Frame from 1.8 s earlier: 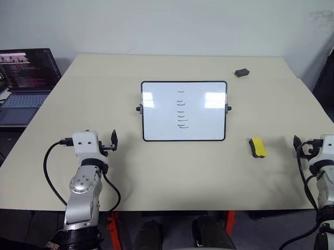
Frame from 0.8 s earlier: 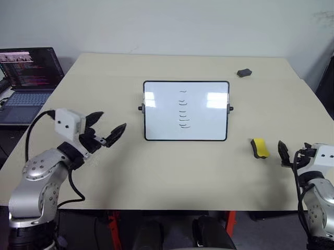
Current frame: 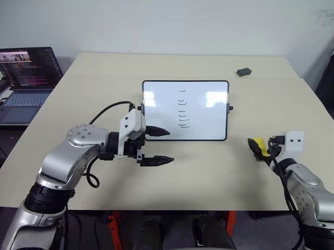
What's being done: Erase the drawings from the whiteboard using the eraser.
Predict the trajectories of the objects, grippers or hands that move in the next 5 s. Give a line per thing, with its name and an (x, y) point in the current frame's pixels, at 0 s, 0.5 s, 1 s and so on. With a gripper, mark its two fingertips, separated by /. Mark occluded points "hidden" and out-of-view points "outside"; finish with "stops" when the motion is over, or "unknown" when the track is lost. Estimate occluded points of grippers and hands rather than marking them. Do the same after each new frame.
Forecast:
yellow and black eraser: (258, 147) (258, 147) (258, 147) (259, 147) (257, 131) (223, 102) (195, 90) (185, 91) (185, 86) (183, 89) (180, 96)
left gripper: (170, 134)/(174, 159) (177, 135)/(180, 162) (176, 135)/(179, 161) (174, 137)/(178, 162) (159, 128)/(167, 150) (146, 114)/(158, 132) (142, 108)/(156, 124) (141, 107)/(156, 123) (140, 109)/(154, 125) (140, 110)/(154, 126) (140, 111)/(154, 127)
right gripper: (248, 138)/(271, 137) (248, 141)/(270, 139) (247, 138)/(268, 135) (250, 140)/(263, 137) (248, 125)/(258, 120) (214, 98)/(223, 92) (187, 87)/(195, 80) (178, 89)/(185, 83) (178, 83)/(186, 77) (176, 85)/(184, 80) (172, 94)/(180, 87)

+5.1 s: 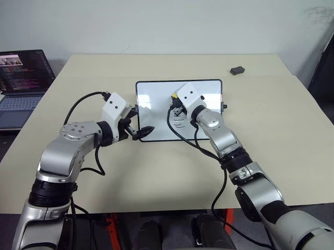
yellow and black eraser: (178, 99) (177, 95) (178, 95) (199, 109) (205, 123) (194, 110) (179, 100) (187, 99) (183, 106) (185, 103) (181, 104)
left gripper: (140, 111)/(154, 127) (140, 112)/(155, 127) (140, 112)/(155, 128) (133, 116)/(150, 129) (130, 117)/(147, 130) (130, 118)/(148, 132) (132, 120)/(148, 133) (132, 121)/(149, 135) (132, 121)/(149, 135) (130, 123)/(146, 136) (129, 124)/(145, 137)
right gripper: (171, 97)/(179, 91) (170, 92)/(178, 87) (171, 92)/(179, 86) (189, 106)/(197, 99) (194, 120)/(202, 112) (184, 108)/(190, 100) (170, 98)/(176, 91) (178, 98)/(184, 90) (174, 105)/(180, 98) (177, 102)/(183, 95) (173, 103)/(179, 95)

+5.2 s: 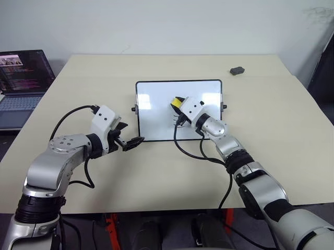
yellow and black eraser: (179, 105) (187, 105) (206, 123) (213, 135) (211, 126) (190, 106) (181, 121) (178, 112) (175, 113) (181, 121) (194, 110)
left gripper: (128, 124)/(145, 137) (128, 123)/(145, 135) (123, 124)/(141, 135) (125, 126)/(143, 137) (133, 128)/(149, 141) (140, 130)/(155, 145) (137, 129)/(152, 144) (133, 129)/(148, 143) stops
right gripper: (170, 104)/(176, 96) (178, 103)/(184, 95) (196, 120)/(202, 113) (202, 132)/(209, 124) (200, 122)/(208, 115) (180, 103)/(187, 96) (171, 118)/(178, 111) (168, 110)/(174, 102) (166, 112)/(171, 104) (172, 119)/(177, 112) (185, 107)/(191, 100)

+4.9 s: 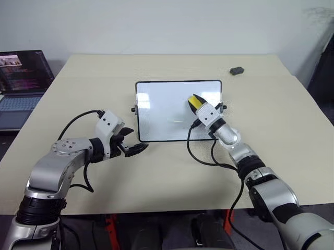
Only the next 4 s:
yellow and black eraser: (196, 104) (184, 136) (184, 110) (175, 107) (174, 132) (203, 130) (254, 144) (263, 149) (263, 151)
left gripper: (134, 130)/(149, 145) (136, 130)/(150, 144) (136, 130)/(150, 144) (136, 130)/(150, 145) (136, 131)/(150, 145) (152, 128)/(164, 147) (192, 130)/(196, 155) (218, 137)/(219, 165) (215, 140)/(216, 167)
right gripper: (188, 101)/(194, 94) (174, 134)/(178, 127) (171, 107)/(177, 98) (166, 106)/(171, 98) (164, 131)/(168, 124) (190, 126)/(199, 118) (245, 138)/(255, 134) (255, 143)/(266, 138) (248, 139)/(271, 135)

